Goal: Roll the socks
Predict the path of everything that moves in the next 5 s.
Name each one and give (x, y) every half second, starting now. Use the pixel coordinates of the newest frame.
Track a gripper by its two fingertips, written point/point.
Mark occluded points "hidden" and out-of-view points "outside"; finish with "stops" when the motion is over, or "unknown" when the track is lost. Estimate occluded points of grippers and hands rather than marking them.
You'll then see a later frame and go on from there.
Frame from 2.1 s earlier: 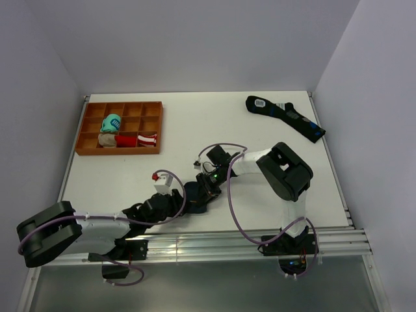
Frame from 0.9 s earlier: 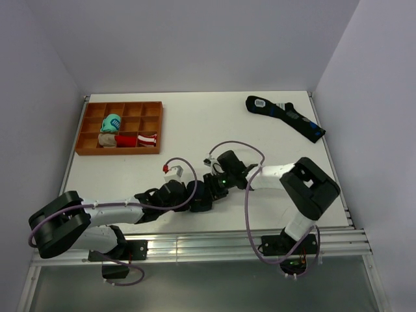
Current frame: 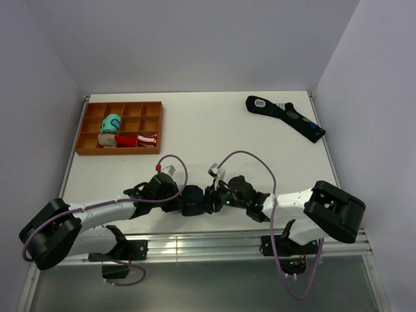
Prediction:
robot's left gripper: (185, 206)/(186, 206) (185, 206)/(186, 206) (185, 206)/(186, 205) (185, 205)/(186, 205) (182, 203)/(183, 202) (176, 197)/(181, 195) (176, 198)/(181, 197) (177, 193)/(183, 193) (183, 195)/(189, 195) (186, 198)/(196, 199) (189, 203)/(197, 204)
robot's right gripper: (195, 204)/(199, 200) (194, 209)/(200, 203) (195, 213)/(201, 206) (195, 210)/(197, 208) (193, 206)/(195, 205) (192, 206)/(194, 205) (192, 206)/(194, 206) (197, 209)/(199, 209) (201, 209)/(203, 210) stops

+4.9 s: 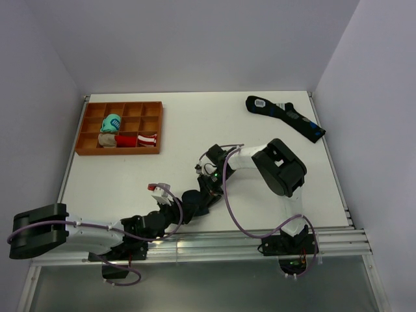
robot's left gripper: (189, 203)/(197, 205) (186, 205)/(196, 205) (190, 206)/(199, 206) (187, 211)/(196, 211) (185, 212)/(194, 211) (182, 210)/(192, 210) (182, 208)/(192, 209) (183, 203)/(193, 204) (186, 204)/(195, 206) (188, 205)/(196, 207) (191, 207)/(195, 208)

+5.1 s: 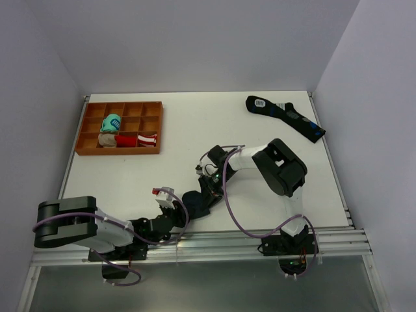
robot's left gripper: (192, 207)/(195, 208) (192, 207)/(193, 207) (190, 207)/(191, 207) (190, 208)/(191, 207) (185, 207)/(186, 206) (186, 207)/(187, 206) (188, 206)/(189, 206) (190, 206)/(190, 205) (191, 205)/(192, 204) (187, 204)/(190, 203) (178, 203)/(184, 200)
robot's right gripper: (202, 210)/(204, 210) (201, 208)/(205, 208) (202, 197)/(207, 195) (201, 195)/(206, 192) (196, 195)/(200, 191) (195, 195)/(199, 191) (193, 198)/(198, 193) (198, 203)/(203, 199) (200, 203)/(203, 201) (200, 202)/(201, 202) (197, 202)/(199, 202)

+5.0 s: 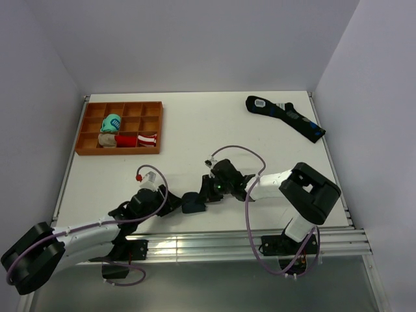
dark navy sock: (193, 203) (193, 203) (193, 203) (193, 203) (193, 202) (194, 202) (197, 199) (201, 198) (203, 198) (206, 199) (208, 199)
robot's left gripper: (177, 203)/(183, 200) (176, 199)/(185, 197) (178, 208)/(188, 207) (179, 206)/(189, 205) (181, 204)/(190, 202) (186, 203)/(191, 202) (191, 201)/(195, 200) (195, 201)/(198, 200) (198, 201)/(201, 200) (200, 201)/(203, 200) (203, 202)/(206, 201)
robot's right gripper: (197, 202)/(199, 202) (197, 202)/(198, 202) (197, 202)/(198, 202) (196, 202)/(198, 202) (197, 202)/(198, 202) (197, 201)/(198, 201) (199, 196)/(204, 196) (210, 194)/(220, 193) (215, 198)/(225, 199) (216, 199)/(226, 202) (213, 199)/(222, 204)

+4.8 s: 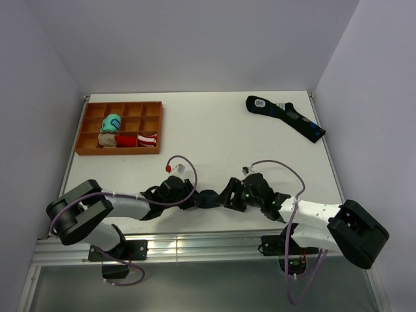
robot's right gripper: (214, 200)/(223, 204) (213, 199)/(221, 204) (211, 197)/(219, 201) (209, 198)/(218, 200) (209, 198)/(215, 199) (213, 199)/(213, 200) (212, 199)/(213, 199) (210, 198)/(212, 198) stops

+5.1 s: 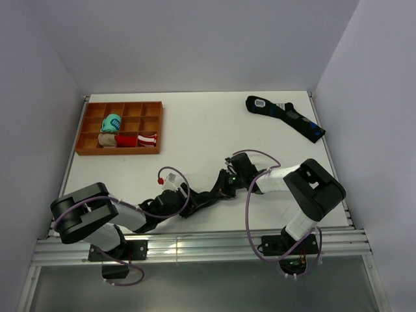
dark navy sock: (205, 200) (205, 200) (207, 200) (207, 200) (205, 201) (202, 201) (201, 201) (199, 202) (186, 196) (156, 173) (114, 138)
robot's left gripper: (201, 207)/(208, 200) (200, 207)/(206, 201) (199, 207)/(205, 199) (199, 208)/(207, 199) (199, 208)/(205, 200) (197, 207)/(203, 200) (197, 205)/(202, 200) (198, 204)/(202, 200) (184, 202)/(188, 199) (152, 170)/(155, 166) (102, 136)/(105, 131)
robot's right gripper: (209, 198)/(210, 198) (209, 198)/(210, 199) (214, 199)/(215, 200) (213, 200)/(214, 201) (210, 203)/(211, 204) (204, 202)/(205, 203) (205, 203)/(205, 205) (205, 203)/(206, 206) (206, 200)/(212, 210) (222, 178)/(230, 185) (226, 166)/(236, 169)

